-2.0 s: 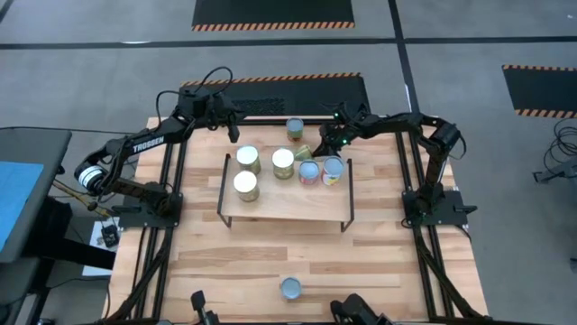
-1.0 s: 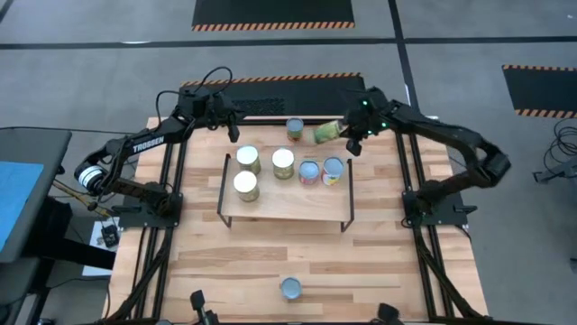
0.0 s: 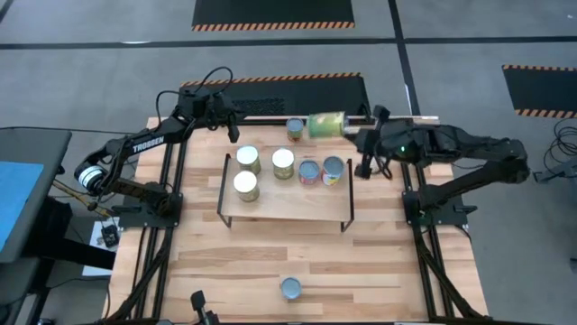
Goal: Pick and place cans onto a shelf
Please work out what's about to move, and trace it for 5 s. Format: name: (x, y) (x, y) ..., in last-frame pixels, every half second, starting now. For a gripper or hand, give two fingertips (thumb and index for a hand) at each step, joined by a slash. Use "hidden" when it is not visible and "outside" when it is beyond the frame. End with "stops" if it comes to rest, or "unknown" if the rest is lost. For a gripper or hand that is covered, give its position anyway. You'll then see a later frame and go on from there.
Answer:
green can with white lid: (326, 125) (290, 175) (291, 180) (292, 186) (294, 189) (295, 190) (295, 190) (293, 190) (290, 187) (286, 185) (285, 184)
robot's right gripper: (344, 137)/(344, 136) (312, 176)/(312, 176) (309, 189)/(309, 189) (311, 191)/(311, 190) (311, 189)/(310, 188) (308, 188)/(305, 184) (313, 205)/(312, 204) (304, 195)/(304, 195) (300, 191)/(300, 190) (325, 205)/(325, 204) (333, 203)/(333, 203)

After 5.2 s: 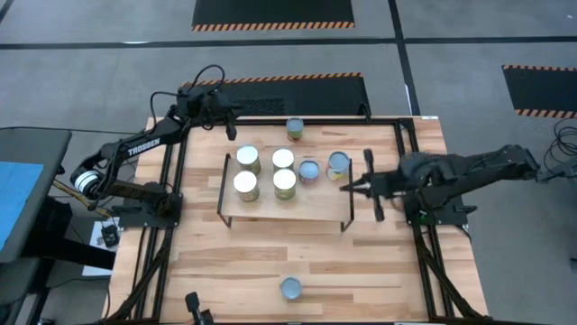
robot's left gripper: (249, 109)/(249, 109) (247, 102)/(247, 102) (244, 109)/(244, 109) (224, 135)/(224, 135) (212, 153)/(212, 153) (216, 164)/(216, 164) stops
robot's right gripper: (339, 190)/(339, 190) (350, 152)/(350, 152) (340, 174)/(340, 174) (323, 240)/(323, 240) (299, 272)/(298, 270) (293, 295)/(291, 286) (301, 302)/(297, 289) stops

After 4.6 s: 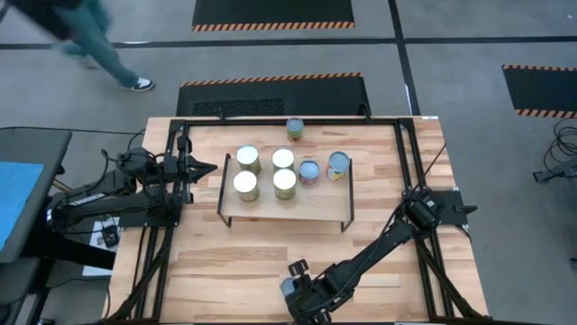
white can with silver lid: (290, 288) (290, 286) (290, 285) (290, 279) (286, 267) (296, 228) (302, 203) (304, 199) (305, 196) stops
robot's right gripper: (300, 303)/(296, 292) (300, 301)/(296, 293) (300, 297)/(297, 292) (295, 289)/(295, 289) (293, 277)/(292, 277) (307, 224)/(307, 224) (307, 215)/(307, 215) (313, 209)/(313, 208) (309, 204)/(309, 204) (311, 205)/(310, 203) (310, 204)/(309, 197)

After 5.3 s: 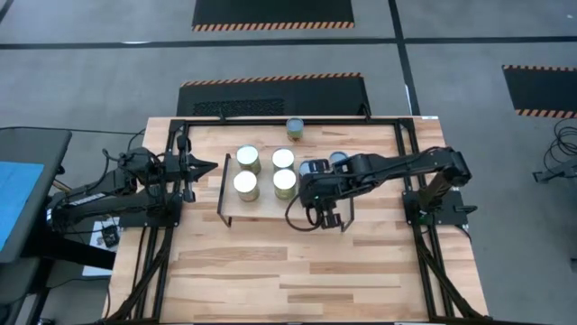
hand on the right: outside outside outside outside outside outside (359, 299)/(354, 287) (343, 299)/(335, 287) (339, 298)/(330, 287) (335, 297)/(326, 286) (334, 296)/(324, 287)
robot's left gripper: (218, 165)/(218, 165) (218, 165)/(218, 165) (218, 165)/(218, 165) (218, 165)/(218, 165) (217, 159)/(217, 159) (216, 155)/(216, 155) (214, 148)/(214, 148) stops
robot's right gripper: (311, 203)/(310, 195) (314, 202)/(312, 194) (316, 196)/(316, 195) (331, 155)/(331, 155) (341, 103)/(341, 102) (320, 110)/(320, 110) (305, 121)/(304, 115) (301, 128)/(298, 118) (299, 133)/(296, 124) stops

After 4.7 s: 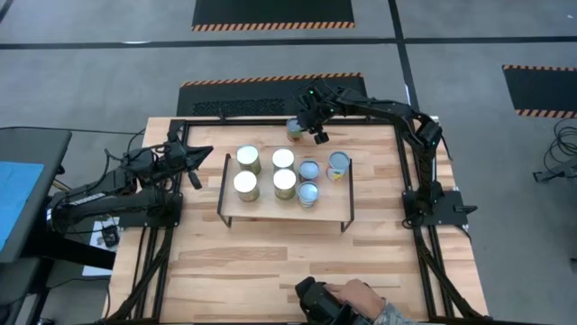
green and orange can with silver lid: (295, 129) (296, 128) (297, 127) (305, 113) (318, 120) (333, 161) (338, 189) stops
hand on the right: (334, 296)/(324, 286) (334, 297)/(324, 287) (334, 297)/(324, 288) (345, 312)/(338, 303) (353, 323)/(348, 315) outside outside outside outside outside outside
robot's right gripper: (300, 131)/(297, 124) (300, 132)/(297, 125) (300, 131)/(298, 128) (302, 119)/(302, 119) (319, 115)/(319, 115) (341, 177)/(341, 176) (339, 198)/(339, 198) (335, 204)/(335, 203) (336, 206)/(335, 198) (341, 207)/(340, 197) (349, 233)/(349, 232)

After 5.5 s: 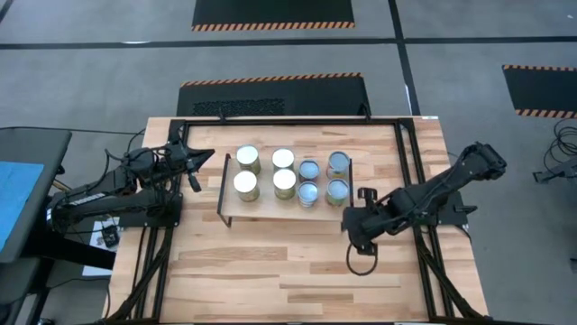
robot's left gripper: (215, 151)/(215, 151) (215, 151)/(215, 151) (215, 151)/(215, 152) (216, 154)/(216, 154) (221, 159)/(221, 159) (217, 164)/(217, 164) (220, 166)/(220, 166) (223, 169)/(223, 169) stops
robot's right gripper: (353, 225)/(353, 225) (352, 218)/(352, 218) (350, 225)/(350, 225) (355, 199)/(355, 199) (359, 171)/(359, 171) (365, 162)/(365, 162) (367, 169)/(367, 169) (361, 172)/(361, 172) stops

